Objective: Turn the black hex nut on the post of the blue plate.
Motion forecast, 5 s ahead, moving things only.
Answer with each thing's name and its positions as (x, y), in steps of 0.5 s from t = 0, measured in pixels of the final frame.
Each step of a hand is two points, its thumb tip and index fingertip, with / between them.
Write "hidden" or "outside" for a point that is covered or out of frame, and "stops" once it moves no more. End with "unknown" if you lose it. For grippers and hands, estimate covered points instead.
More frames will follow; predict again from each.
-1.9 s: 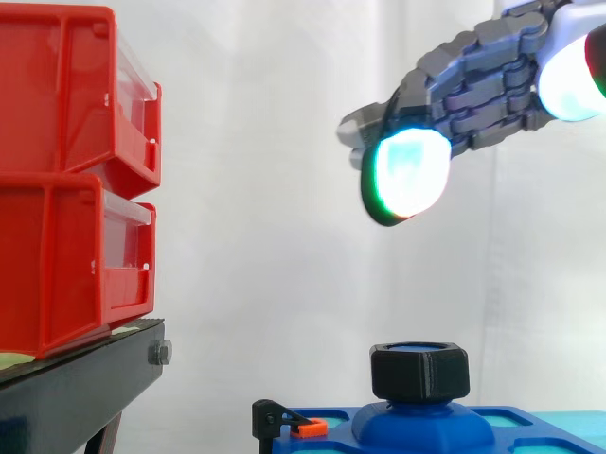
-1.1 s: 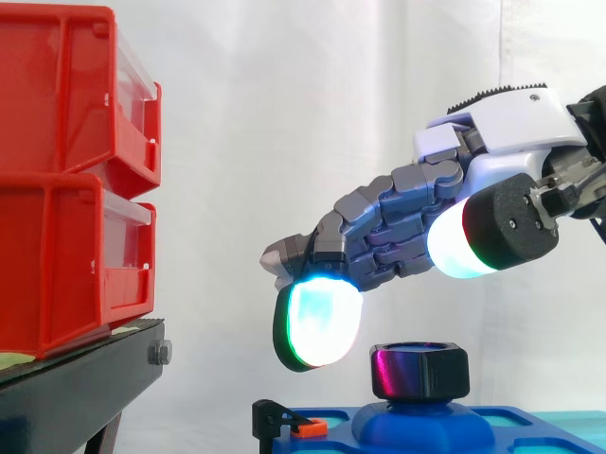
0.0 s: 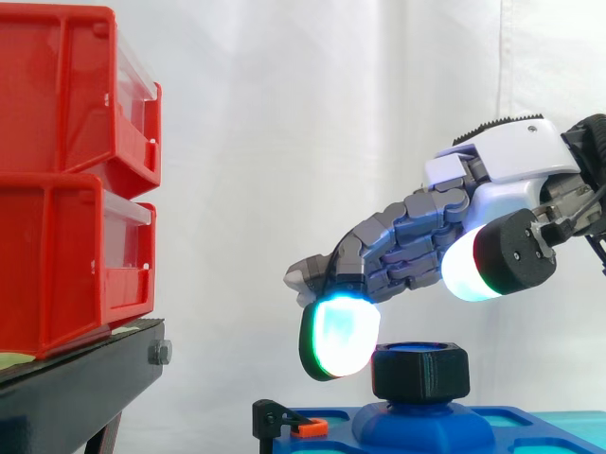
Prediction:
robot hand with glowing fingertips: (446, 275)/(334, 375) (450, 278)/(337, 370) (454, 277)/(345, 366) (472, 269)/(359, 359) (489, 261)/(373, 353) (509, 268)/(377, 353) (540, 254)/(405, 350) (558, 212)/(425, 322) (565, 154)/(436, 277) (573, 97)/(447, 233) (494, 121)/(369, 254)

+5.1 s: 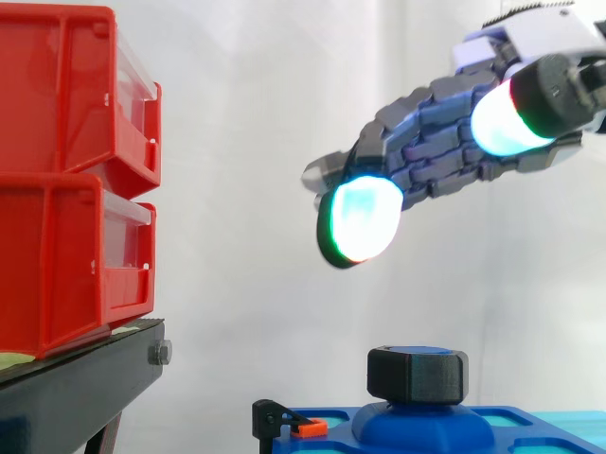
robot hand with glowing fingertips: (474, 131)/(349, 261) (470, 279)/(299, 290) (480, 309)/(315, 314) (477, 328)/(311, 324) (472, 351)/(307, 337) (481, 373)/(314, 359) (475, 370)/(311, 356) (474, 365)/(315, 358) (472, 357)/(322, 361) (472, 358)/(331, 364) (472, 360)/(340, 366)

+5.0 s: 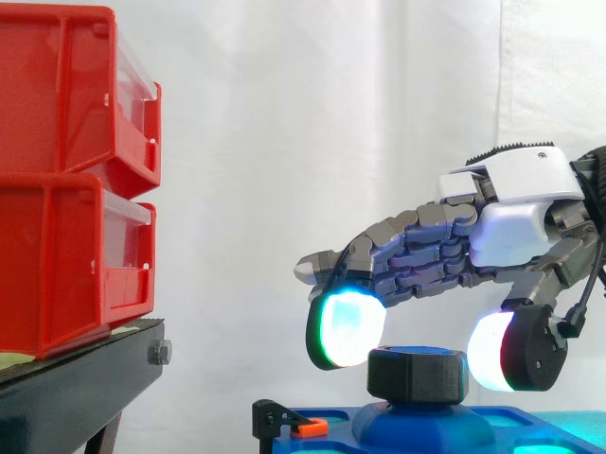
robot hand with glowing fingertips: (472, 360)/(340, 366) (470, 360)/(345, 368) (472, 348)/(353, 369) (472, 315)/(365, 372) (500, 313)/(381, 372) (528, 308)/(405, 374) (557, 311)/(457, 376) (577, 291)/(473, 361) (559, 220)/(451, 304) (491, 180)/(382, 270) (441, 259)/(317, 337)

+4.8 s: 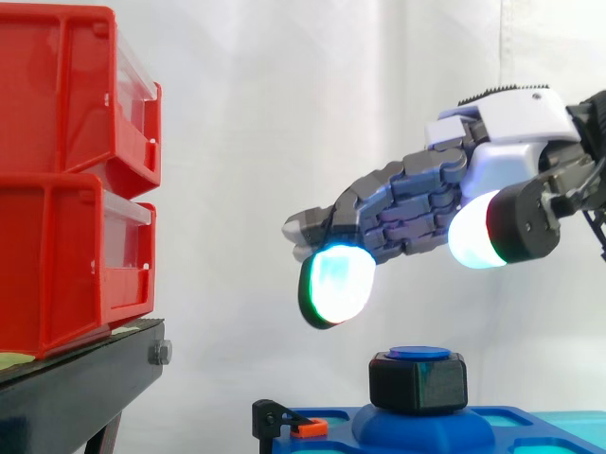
robot hand with glowing fingertips: (452, 241)/(329, 323) (424, 286)/(299, 358) (442, 327)/(315, 394) (448, 327)/(325, 396) (454, 327)/(335, 397) (463, 323)/(353, 399) (472, 319)/(370, 400) (515, 278)/(406, 378) (531, 253)/(437, 357) (540, 207)/(438, 318) (485, 269)/(339, 317)

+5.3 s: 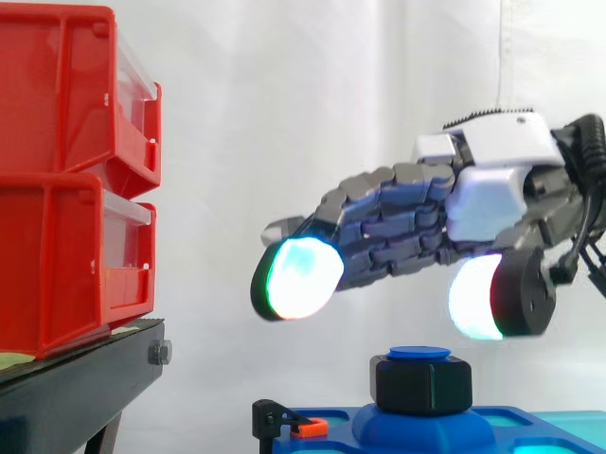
robot hand with glowing fingertips: (453, 305)/(279, 316) (462, 362)/(289, 364) (468, 396)/(296, 392) (471, 417)/(301, 407) (470, 416)/(310, 414) (467, 411)/(319, 418) (468, 410)/(324, 421) stops

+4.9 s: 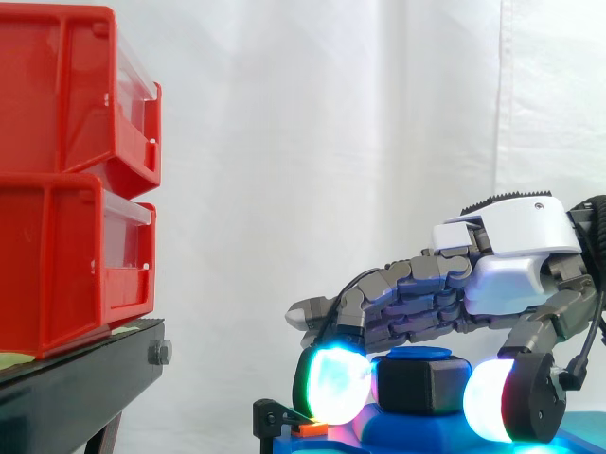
robot hand with glowing fingertips: (468, 410)/(325, 422) (469, 405)/(327, 423) (457, 377)/(318, 409) (497, 257)/(361, 312) (537, 137)/(403, 216) (571, 77)/(458, 163) (596, 110)/(529, 177) (604, 121)/(562, 178) (604, 100)/(558, 149) (604, 95)/(558, 143) (604, 95)/(556, 145)

